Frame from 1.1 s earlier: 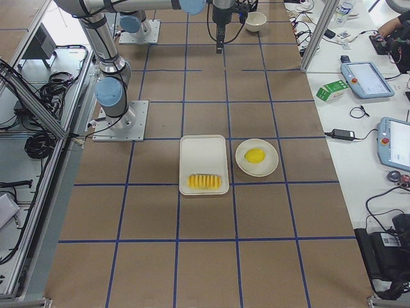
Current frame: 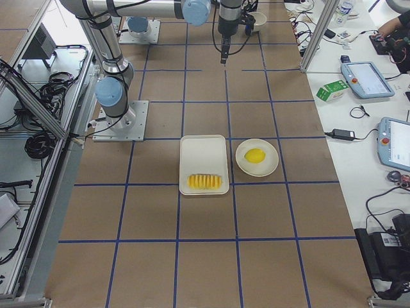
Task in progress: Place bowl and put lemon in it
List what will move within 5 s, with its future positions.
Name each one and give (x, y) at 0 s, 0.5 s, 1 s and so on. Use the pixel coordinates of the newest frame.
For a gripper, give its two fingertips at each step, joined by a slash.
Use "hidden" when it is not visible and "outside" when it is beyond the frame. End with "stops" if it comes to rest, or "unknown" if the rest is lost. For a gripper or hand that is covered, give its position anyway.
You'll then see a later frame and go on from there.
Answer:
white bowl: (255, 22) (255, 22) (255, 22) (255, 22) (255, 21) (250, 29) (243, 42) (235, 55) (233, 59) (231, 61) (229, 63)
yellow lemon: (255, 155) (255, 155) (255, 155) (255, 155) (255, 155) (254, 154) (253, 153) (253, 152) (251, 131) (249, 107) (247, 83)
right gripper: (223, 64)/(223, 58) (235, 90)/(235, 83) (246, 118)/(246, 110) (255, 144)/(254, 135) (259, 157)/(258, 148) (258, 160)/(257, 151) (256, 159)/(256, 151) (255, 159)/(254, 151) (252, 138)/(251, 130) (250, 114)/(249, 107) (247, 90)/(246, 83)
left gripper: (252, 19)/(251, 16) outside outside (252, 22)/(252, 20) (252, 20)/(252, 18) (248, 27)/(248, 25) (240, 39)/(240, 38) (233, 52)/(233, 50) outside outside outside

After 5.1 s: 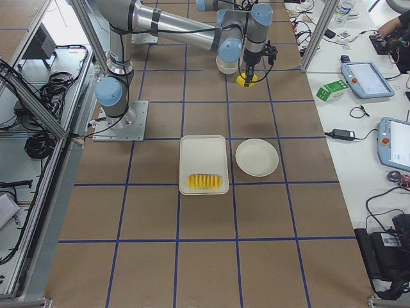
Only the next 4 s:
yellow lemon: (247, 80) (243, 68) (239, 61) (235, 56) (234, 58) (232, 61) (230, 63) stops
right gripper: (247, 87)/(246, 80) (243, 74)/(242, 69) (239, 67)/(238, 61) (235, 62)/(235, 57) (233, 64)/(233, 59) (232, 66)/(232, 61) (231, 68)/(230, 62) (233, 63)/(232, 58) (234, 59)/(234, 53)

